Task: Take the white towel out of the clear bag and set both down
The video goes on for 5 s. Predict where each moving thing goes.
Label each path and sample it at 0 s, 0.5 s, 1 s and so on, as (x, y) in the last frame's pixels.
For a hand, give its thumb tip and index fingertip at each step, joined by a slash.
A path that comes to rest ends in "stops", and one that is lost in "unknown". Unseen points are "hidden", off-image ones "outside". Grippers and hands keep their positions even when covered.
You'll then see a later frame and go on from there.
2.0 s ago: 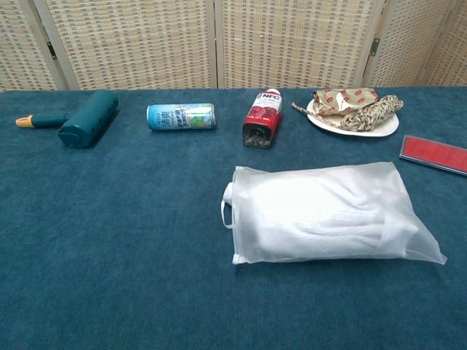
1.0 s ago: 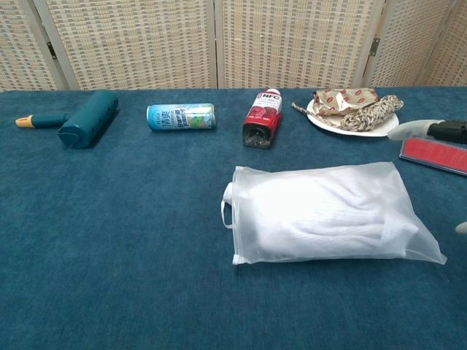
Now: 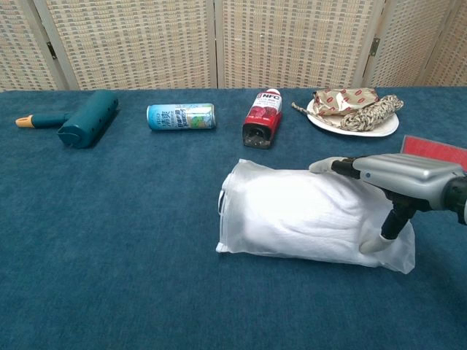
white towel: (306, 215) (298, 209) (306, 192) (303, 145) (299, 102) (291, 72) (271, 53) (251, 38) (240, 29) stops
clear plastic bag: (316, 216) (304, 210) (307, 194) (310, 144) (306, 99) (298, 71) (279, 54) (258, 39) (248, 32) stops
left robot hand: outside outside outside outside (30, 15)/(42, 0) (53, 34)/(71, 0) (73, 15)/(92, 0) outside outside outside (134, 35)/(162, 0)
right robot hand: (361, 249)/(310, 168) (339, 227)/(300, 180) (338, 201)/(306, 159) (352, 159)/(317, 106) (360, 128)/(328, 59) (359, 109)/(332, 23) (342, 97)/(315, 3) (324, 86)/(297, 0) (315, 80)/(289, 0) (309, 75)/(283, 0) (310, 76)/(284, 0)

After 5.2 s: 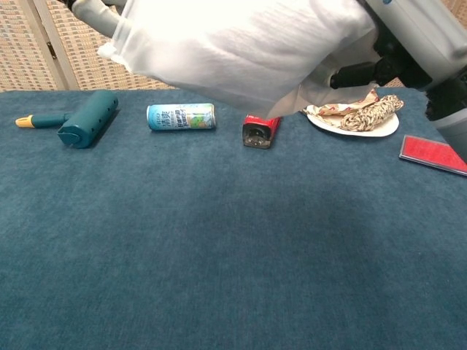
white towel: (241, 27) (236, 25) (233, 23) (236, 24) (243, 28) (245, 31) (236, 47) (218, 72) (207, 105) (196, 142) (190, 158)
clear plastic bag: (247, 31) (241, 28) (238, 27) (242, 28) (250, 32) (254, 35) (253, 53) (240, 86) (229, 121) (212, 156) (203, 172)
left robot hand: (134, 35)/(162, 0) (149, 26)/(172, 0) (156, 22)/(178, 0) (160, 19)/(181, 0) (164, 17)/(182, 0) (157, 13)/(174, 0) (146, 20)/(158, 0) (142, 40)/(152, 1) (148, 73)/(155, 30) (151, 108)/(158, 69) (151, 123)/(159, 84)
right robot hand: (311, 77)/(285, 0) (305, 74)/(279, 0) (302, 72)/(276, 0) (305, 72)/(278, 0) (311, 77)/(285, 0) (314, 79)/(288, 0) (317, 86)/(299, 11) (314, 115)/(294, 14) (324, 142)/(295, 28) (341, 159)/(304, 57) (340, 181)/(301, 119)

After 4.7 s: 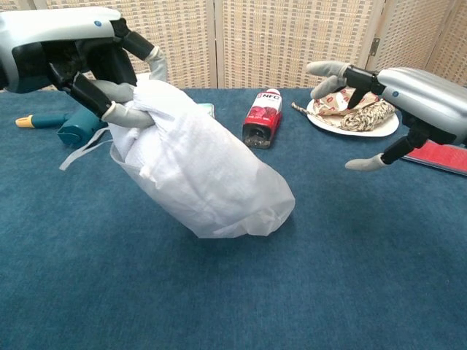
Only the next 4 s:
white towel: (190, 156) (190, 159) (190, 160) (190, 161) (192, 162) (173, 169) (127, 188) (121, 204) (121, 207)
clear plastic bag: (203, 171) (203, 172) (204, 173) (204, 173) (226, 172) (298, 176) (348, 170) (350, 192) (349, 198)
left robot hand: (152, 121)/(159, 82) (151, 124)/(159, 85) (151, 125)/(159, 87) (147, 128)/(153, 91) (134, 134)/(140, 98) (97, 144)/(102, 109) (73, 149)/(78, 117) (36, 153)/(70, 78) outside
right robot hand: (347, 166)/(307, 69) (332, 190)/(294, 141) (304, 205)/(269, 162) (287, 210)/(263, 164) (305, 188)/(285, 162) (370, 172)/(346, 147) (427, 156)/(405, 131) (452, 153)/(406, 88) outside

